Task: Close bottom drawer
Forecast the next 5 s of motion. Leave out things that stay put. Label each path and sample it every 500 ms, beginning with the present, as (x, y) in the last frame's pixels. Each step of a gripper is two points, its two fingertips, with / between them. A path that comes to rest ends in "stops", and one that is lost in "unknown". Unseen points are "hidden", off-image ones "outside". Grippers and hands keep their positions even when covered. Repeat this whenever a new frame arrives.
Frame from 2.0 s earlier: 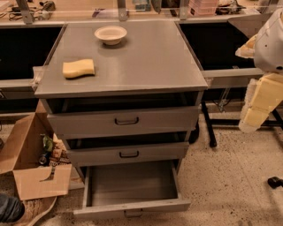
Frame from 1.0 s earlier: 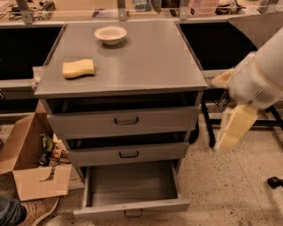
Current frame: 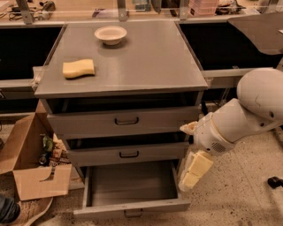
robot gripper with yellow fingers: (180, 128)/(183, 188) (169, 156)/(168, 210) (164, 167)/(160, 217) (161, 169)/(155, 217) (160, 170)/(154, 217) (164, 181)/(163, 224) (165, 199)/(164, 224) (165, 210)/(164, 221) (165, 215)/(165, 217) (171, 217)/(171, 219) (174, 217)/(174, 220)

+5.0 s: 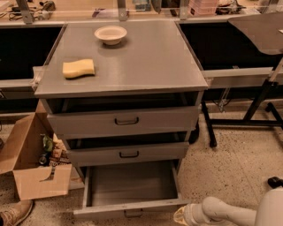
grey drawer with black handle: (132, 191) (132, 191) (132, 191) (132, 191) (131, 187) (131, 184) (131, 184) (131, 183) (131, 182) stops
robot gripper with yellow fingers: (174, 217)/(174, 220) (170, 214)/(170, 216) (169, 212)/(169, 215) (169, 212)/(169, 217) (169, 204)/(172, 222) (169, 197)/(174, 224) (167, 197)/(173, 224) (164, 201)/(166, 211) (163, 201)/(163, 203) (164, 198)/(165, 200) (165, 194)/(166, 197)

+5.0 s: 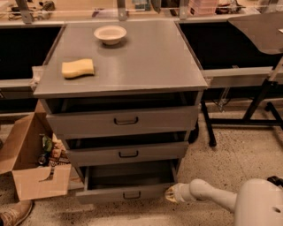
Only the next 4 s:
grey drawer with black handle: (130, 180) (130, 180) (130, 178) (130, 176) (130, 175) (130, 175) (130, 175) (130, 173) (130, 172)
robot gripper with yellow fingers: (165, 194)/(166, 197) (166, 195)/(166, 197) (166, 189)/(168, 202) (165, 181)/(170, 210) (165, 180)/(170, 204) (166, 183)/(167, 191) (167, 183)/(167, 186) (167, 179)/(169, 194) (167, 175)/(172, 203)

